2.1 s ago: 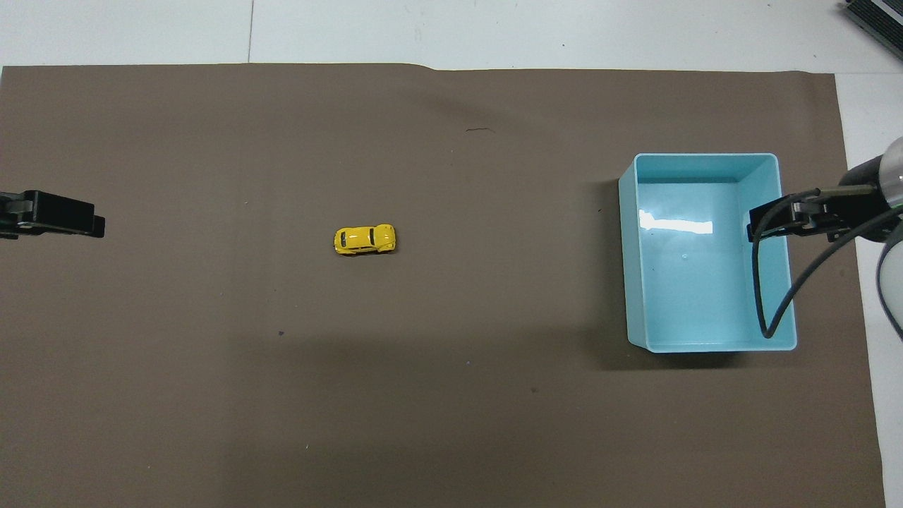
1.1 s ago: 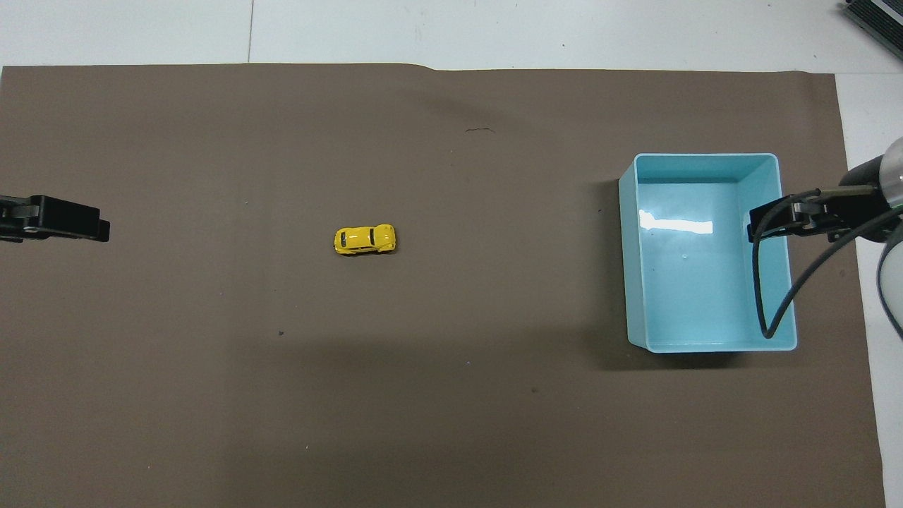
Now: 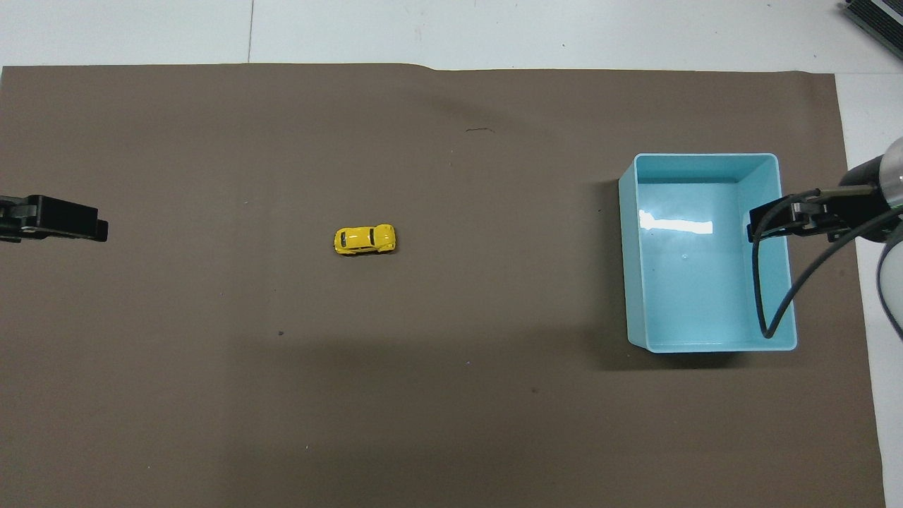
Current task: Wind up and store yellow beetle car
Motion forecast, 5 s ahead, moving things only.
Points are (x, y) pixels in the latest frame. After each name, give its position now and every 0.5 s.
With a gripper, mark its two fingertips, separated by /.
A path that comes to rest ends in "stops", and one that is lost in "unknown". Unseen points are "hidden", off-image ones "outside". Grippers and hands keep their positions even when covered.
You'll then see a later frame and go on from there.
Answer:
robot's left gripper: (97, 230)/(15, 232) (101, 231)/(19, 232) (103, 231)/(21, 232) (103, 231)/(21, 232) (103, 231)/(21, 232) (103, 231)/(21, 232) (105, 232)/(24, 233) (116, 234)/(35, 239) (130, 233)/(53, 252) (149, 222)/(79, 262) (201, 198)/(154, 255)

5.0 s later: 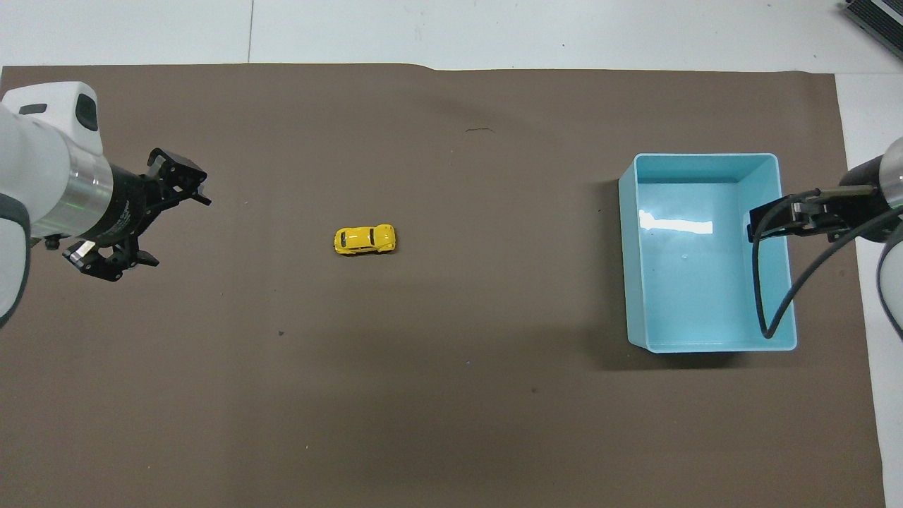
yellow beetle toy car: (365, 240) (365, 240) (365, 240) (365, 240) (365, 240) (366, 241) (366, 246) (361, 245) (337, 244) (297, 242) (290, 240)
robot's left gripper: (200, 199)/(152, 256) (269, 186)/(248, 248) (331, 194)/(323, 249) (340, 203)/(344, 255) (354, 217)/(363, 264) (353, 222)/(360, 265) (358, 233)/(358, 256) (354, 233)/(354, 256) (327, 232)/(327, 255) (286, 228)/(285, 251) (279, 227)/(278, 250)

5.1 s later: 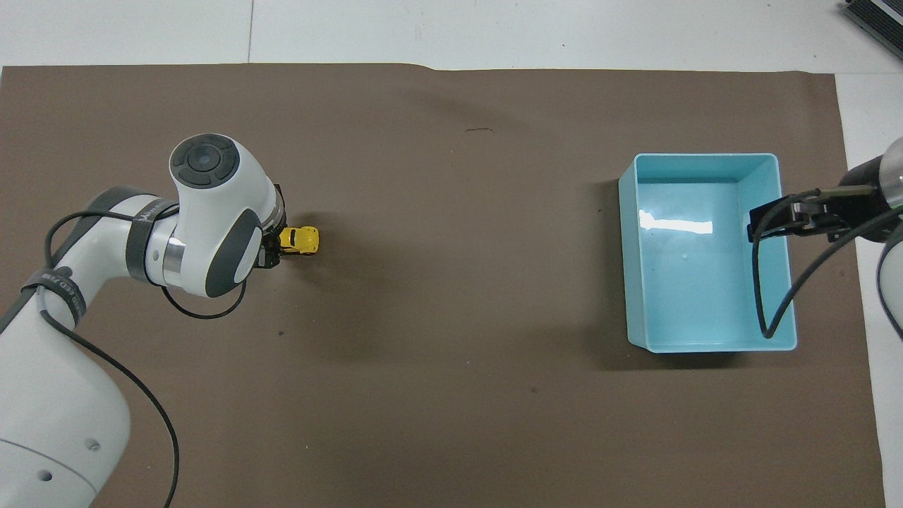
yellow beetle toy car: (289, 240) (325, 242) (472, 248) (580, 253) stops
robot's left gripper: (279, 227)/(278, 250) (257, 195)/(256, 244) (251, 173)/(251, 225) (223, 124)/(226, 182) (168, 94)/(164, 158) (146, 88)/(123, 151) (155, 106)/(114, 160) (155, 131)/(97, 171) (158, 165)/(85, 180) (165, 206)/(91, 201) (164, 206)/(89, 204)
robot's right gripper: (829, 233)/(754, 234) (829, 233)/(754, 234) (829, 233)/(754, 234) (829, 233)/(754, 234) (829, 233)/(754, 234) (823, 230)/(748, 231) (821, 228)/(746, 233) (798, 236)/(722, 234) (753, 260)/(682, 233) (706, 268)/(653, 220) (655, 265)/(623, 211)

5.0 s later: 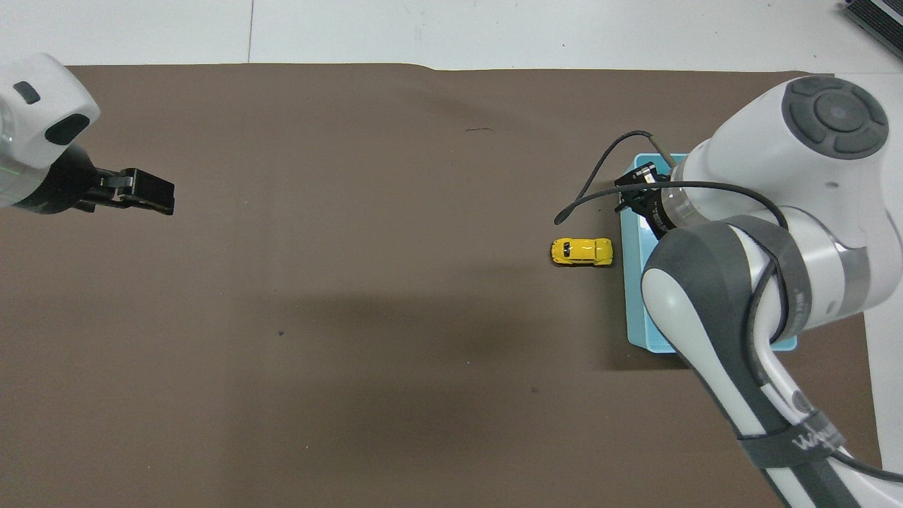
yellow beetle toy car: (581, 253) (581, 253) (581, 253) (581, 253) (581, 253) (583, 253) (578, 250) (580, 244) (576, 244) (587, 253) (616, 261)
robot's left gripper: (165, 205)/(90, 203) (145, 231)/(66, 228) (144, 230)/(65, 228) (140, 230)/(60, 228) (123, 228)/(43, 228) stops
robot's right gripper: (656, 265)/(624, 211) (627, 267)/(613, 210) (607, 271)/(601, 218) (584, 276)/(579, 226) (581, 277)/(577, 229) (585, 263)/(584, 239) (581, 261)/(580, 238) (582, 256)/(580, 232) (578, 257)/(576, 230) (591, 267)/(585, 238) (624, 271)/(608, 242)

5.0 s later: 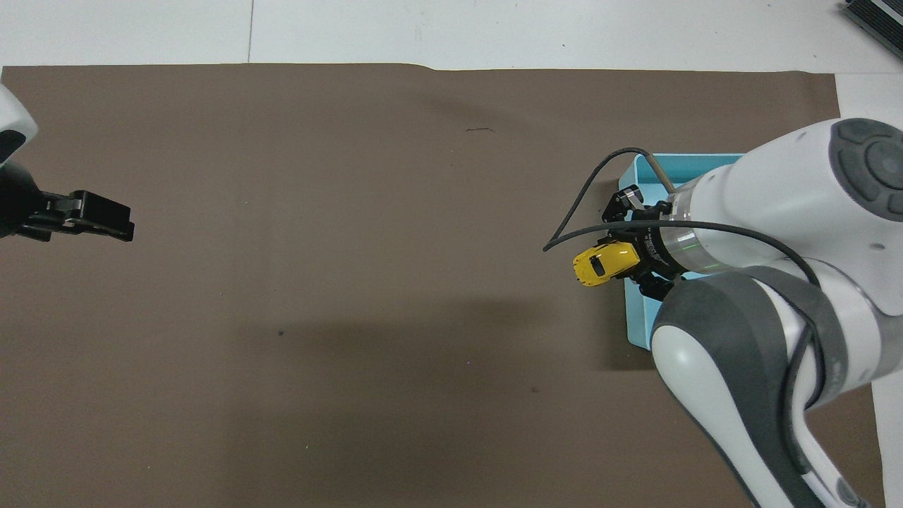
yellow beetle toy car: (614, 261) (673, 262) (729, 264) (754, 266) (746, 269) (721, 275) (711, 272) (698, 272) (689, 276) stops
robot's right gripper: (622, 271)/(607, 242) (687, 267)/(664, 243) (741, 264)/(714, 245) (771, 263)/(739, 255) (755, 269)/(725, 267) (733, 275)/(706, 274) (723, 271)/(697, 271) (709, 272)/(685, 271) (700, 276)/(677, 276) (698, 277)/(674, 277) (715, 272)/(667, 273)

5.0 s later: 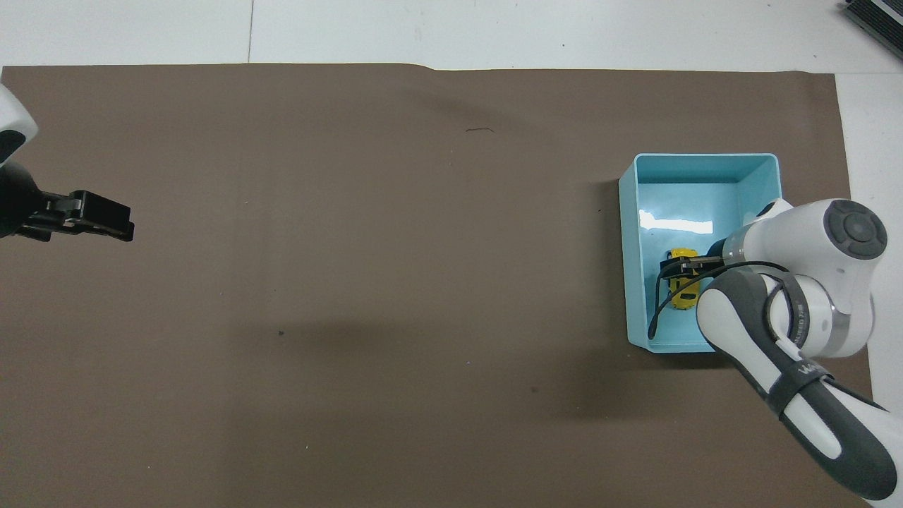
robot's right gripper: (715, 272)/(667, 273) (731, 246)/(680, 249) (742, 238)/(687, 238) (765, 236)/(705, 235) (776, 245)/(713, 244) (786, 244)/(722, 244) (798, 252)/(732, 251) (821, 253)/(748, 251) (839, 252)/(764, 250) stops

